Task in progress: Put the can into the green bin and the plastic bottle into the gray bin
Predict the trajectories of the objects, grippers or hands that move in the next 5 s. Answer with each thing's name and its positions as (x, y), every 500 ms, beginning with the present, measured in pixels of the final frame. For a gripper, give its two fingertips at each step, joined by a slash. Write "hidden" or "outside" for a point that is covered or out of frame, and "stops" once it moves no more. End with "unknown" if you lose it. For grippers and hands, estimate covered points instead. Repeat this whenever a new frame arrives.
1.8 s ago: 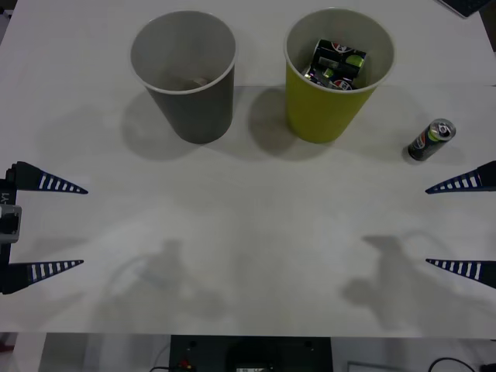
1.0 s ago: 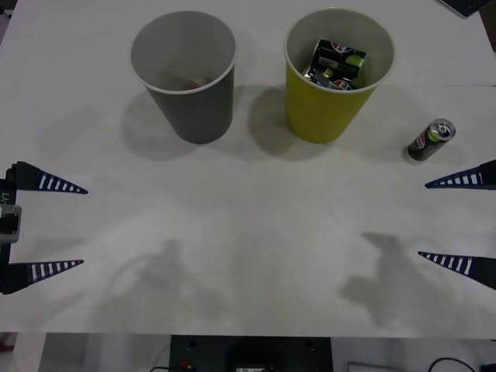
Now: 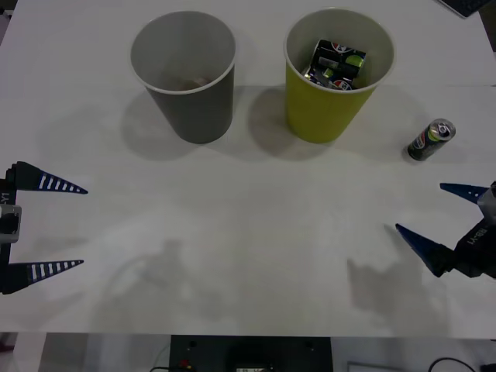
robot's right gripper: (401, 225)/(443, 188) (402, 215)/(454, 194) (402, 207)/(453, 200) (407, 191)/(454, 192) (413, 180)/(458, 185) (416, 165)/(462, 171) (412, 150)/(457, 157) (408, 138)/(451, 146) (407, 128)/(450, 137) (412, 127)/(440, 131) (422, 128)/(426, 129)

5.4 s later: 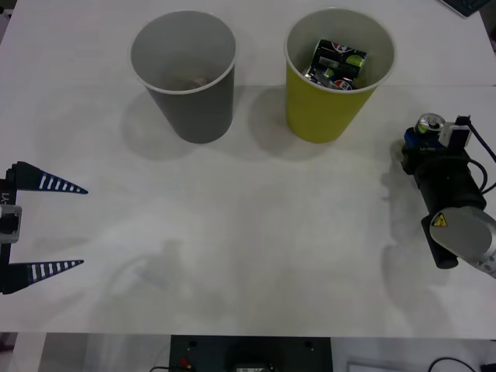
black Pepsi can: (424, 135) (430, 138) (441, 150) (456, 155) (473, 151) (484, 124) (463, 74) (429, 51) (388, 44) (347, 38) (347, 70)
robot's right gripper: (418, 129)/(422, 129) (419, 131)/(423, 130) (429, 145)/(433, 144) (442, 158)/(445, 156) (458, 150)/(462, 149) (471, 127)/(474, 125) (454, 77)/(458, 75) (400, 40)/(404, 38) (350, 15)/(354, 12) (334, 24)/(354, 8) (358, 30)/(394, 1)

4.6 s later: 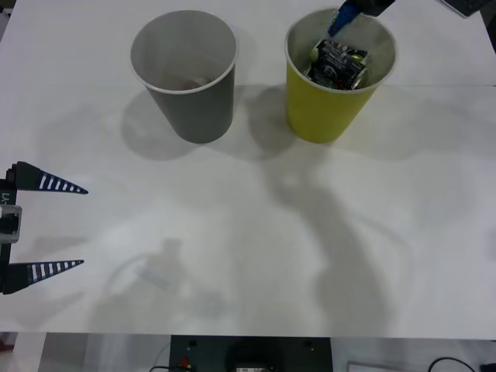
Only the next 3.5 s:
black Pepsi can: (339, 64) (349, 71) stops
robot's right gripper: (335, 28)/(360, 7) (368, 30)/(403, 2) (417, 50)/(446, 16) (458, 107)/(475, 54) (483, 179)/(490, 117) (486, 225)/(486, 161) (471, 247)/(470, 183) (466, 253)/(462, 190)

